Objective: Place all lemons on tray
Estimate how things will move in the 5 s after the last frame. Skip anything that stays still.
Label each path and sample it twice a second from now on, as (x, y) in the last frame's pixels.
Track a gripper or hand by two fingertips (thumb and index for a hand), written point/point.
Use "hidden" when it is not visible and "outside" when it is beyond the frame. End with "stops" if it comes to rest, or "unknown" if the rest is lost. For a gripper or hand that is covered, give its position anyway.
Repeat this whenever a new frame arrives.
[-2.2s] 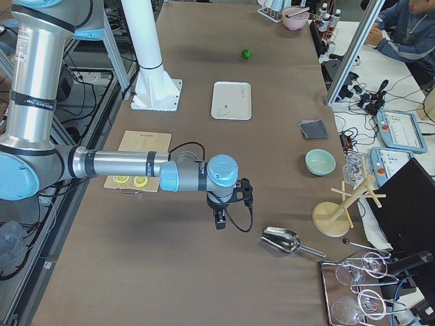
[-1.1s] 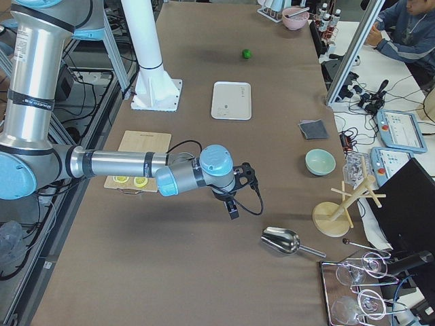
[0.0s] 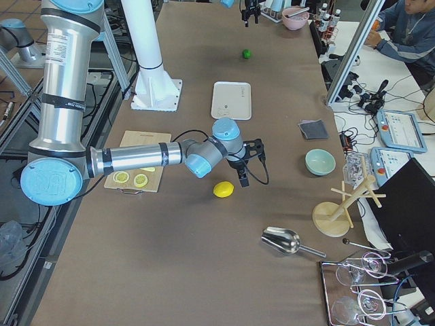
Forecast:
green lime: (247, 54) (247, 54) (247, 54) (248, 55) (250, 57) (241, 76) (233, 92) (229, 97) (226, 100) (230, 95) (231, 94)
yellow lemon: (224, 190) (224, 190) (224, 190) (224, 190) (224, 190) (224, 190) (224, 190) (224, 190) (224, 189) (224, 189) (229, 161)
small orange fruit: (374, 26) (374, 26) (374, 25) (374, 25) (374, 25) (374, 25) (374, 25) (374, 25) (372, 26) (357, 28) (349, 30)
hand on the left: (376, 24)/(370, 26) (376, 23)/(370, 26) (376, 23)/(370, 25) (376, 23)/(370, 25) (376, 23)/(370, 25) (376, 23)/(370, 25) (376, 23)/(370, 25) (375, 23)/(369, 25) (373, 24)/(367, 25) (360, 28)/(354, 26) (358, 29)/(353, 27)
robot's left gripper: (253, 29)/(244, 32) (252, 43)/(243, 47) (250, 51)/(241, 54) (246, 58)/(237, 60) (249, 61)/(244, 63) (242, 80)/(238, 81) (240, 84)/(234, 85) (256, 59)/(250, 58) (260, 49)/(254, 49) stops
robot's right gripper: (243, 166)/(247, 184) (243, 165)/(246, 183) (243, 164)/(247, 182) (243, 164)/(247, 182) (244, 163)/(248, 181) (244, 163)/(248, 181) (244, 163)/(248, 181) (237, 167)/(242, 184) (222, 176)/(227, 193) (223, 182)/(227, 197) (233, 166)/(236, 177)

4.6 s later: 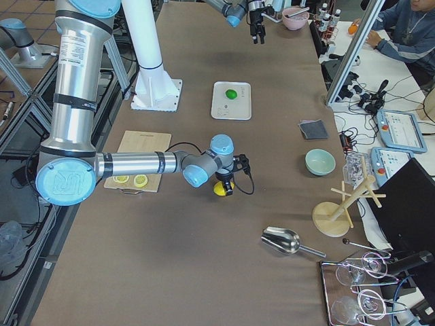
yellow lemon: (224, 189) (231, 151) (238, 114) (238, 104) stops
small orange fruit: (353, 29) (348, 30) (342, 32) stops
round yellow citrus fruit: hidden hidden hidden hidden hidden (353, 37) (350, 40) (346, 43) (342, 45) (340, 41) (339, 37)
hand on the left: (356, 29)/(351, 26) (359, 29)/(353, 27) (362, 29)/(356, 28) (363, 30)/(358, 29) (362, 30)/(357, 29) (360, 30)/(355, 29) (362, 30)/(357, 29) (367, 30)/(362, 29) (371, 30)/(366, 30) stops
hand on the right: (371, 32)/(365, 36) (371, 32)/(365, 36) (371, 33)/(364, 37) (370, 33)/(364, 37) (370, 33)/(363, 37) (368, 34)/(361, 38) (367, 36)/(360, 41) (366, 38)/(360, 44) (365, 39)/(359, 47) (368, 35)/(362, 42) (373, 35)/(368, 41)
robot's left gripper: (260, 49)/(254, 48) (260, 49)/(254, 49) (259, 49)/(253, 49) (259, 50)/(253, 50) (259, 49)/(253, 49) (264, 28)/(258, 32) (263, 3)/(257, 8) (248, 1)/(243, 6) outside/(240, 2) outside outside
robot's right gripper: (224, 182)/(228, 194) (238, 156)/(241, 167) (245, 111)/(244, 120) (241, 92)/(239, 104) (253, 100)/(253, 113) (265, 134)/(270, 149) (255, 176)/(261, 195) (237, 205)/(240, 227) (235, 203)/(235, 226) (228, 201)/(226, 224) (227, 201)/(225, 224)

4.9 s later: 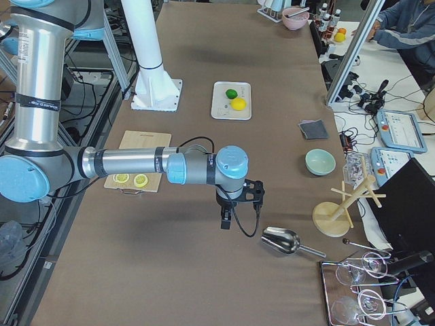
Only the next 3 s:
hand on the right: (370, 32)/(365, 38) (386, 46)/(383, 52) (402, 60)/(402, 67) (409, 67)/(411, 73) (409, 65)/(409, 71) outside outside

